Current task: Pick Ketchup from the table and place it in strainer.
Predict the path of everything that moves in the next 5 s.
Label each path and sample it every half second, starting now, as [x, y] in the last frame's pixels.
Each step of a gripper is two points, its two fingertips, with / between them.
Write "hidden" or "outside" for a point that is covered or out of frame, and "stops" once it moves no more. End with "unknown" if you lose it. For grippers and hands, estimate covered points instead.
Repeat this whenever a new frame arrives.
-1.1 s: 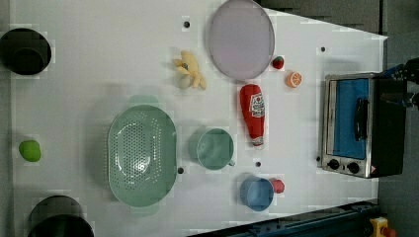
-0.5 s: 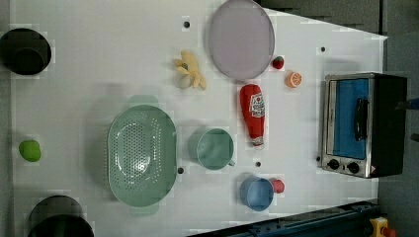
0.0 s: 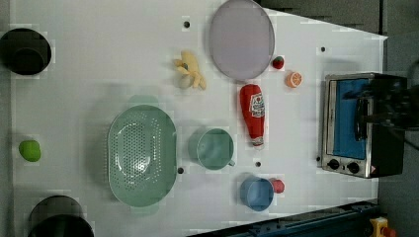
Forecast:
red ketchup bottle: [253, 112] [253, 112] [253, 112] [253, 112] [253, 111] [256, 110] [262, 118] [302, 108] [297, 118] [231, 143] [165, 159]
black robot gripper: [344, 96]/[362, 119] [297, 105]/[319, 113] [273, 106]/[293, 106] [251, 121]/[270, 120] [246, 120]/[264, 119] [246, 118]/[263, 118] [254, 124]/[271, 123] [291, 116]/[312, 117] [283, 127]/[305, 130] [216, 150]/[239, 155] [152, 164]/[175, 167]

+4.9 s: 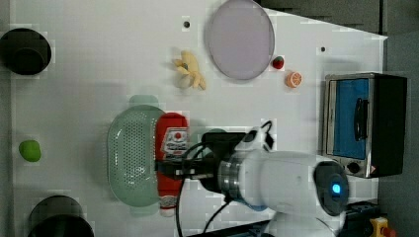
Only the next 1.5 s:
red ketchup bottle: [172, 160] [146, 154] [138, 153] [137, 153]
black robot gripper: [155, 166]/[179, 170] [141, 157]/[161, 158] [175, 148]/[195, 150] [283, 107]/[306, 129]

